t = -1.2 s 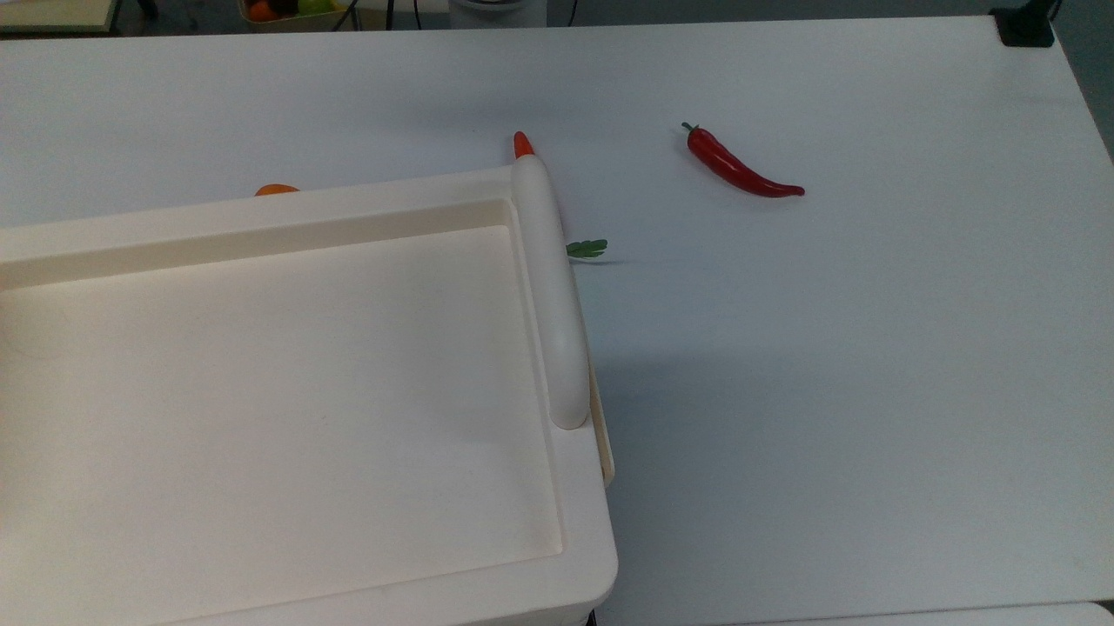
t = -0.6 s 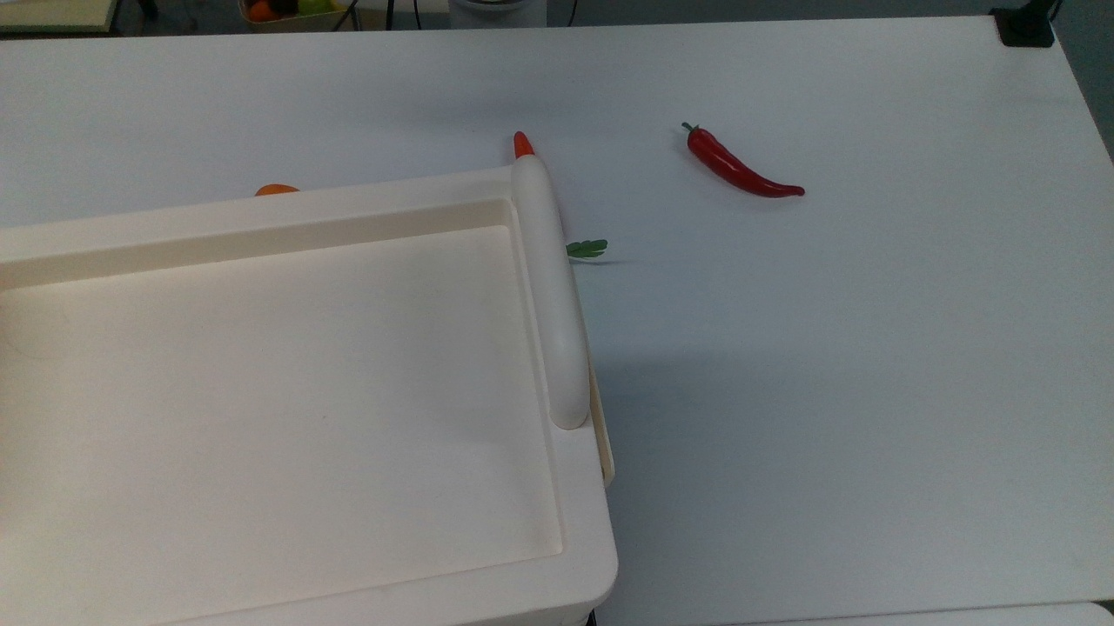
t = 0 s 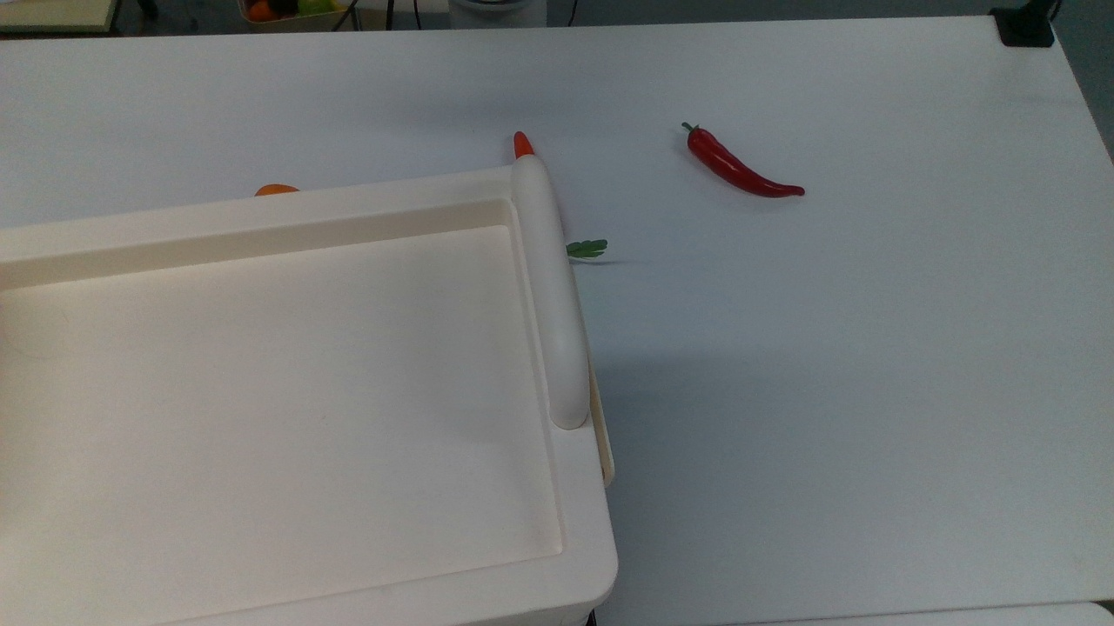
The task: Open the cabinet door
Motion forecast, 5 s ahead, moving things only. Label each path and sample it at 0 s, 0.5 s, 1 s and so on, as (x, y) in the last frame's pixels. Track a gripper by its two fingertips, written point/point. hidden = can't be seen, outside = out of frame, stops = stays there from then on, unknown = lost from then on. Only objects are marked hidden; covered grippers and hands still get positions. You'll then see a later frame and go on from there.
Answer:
cream plastic cabinet door: hidden hidden hidden hidden hidden hidden hidden hidden hidden (275, 214) (217, 170)
gripper: outside/(373, 1) outside/(377, 2) (322, 34)/(412, 39) (382, 73)/(483, 69) (417, 183)/(505, 180) (435, 265)/(507, 264) (450, 271)/(477, 271) (456, 271)/(474, 271) (448, 229)/(465, 229) (393, 142)/(412, 142) (309, 25)/(370, 30)

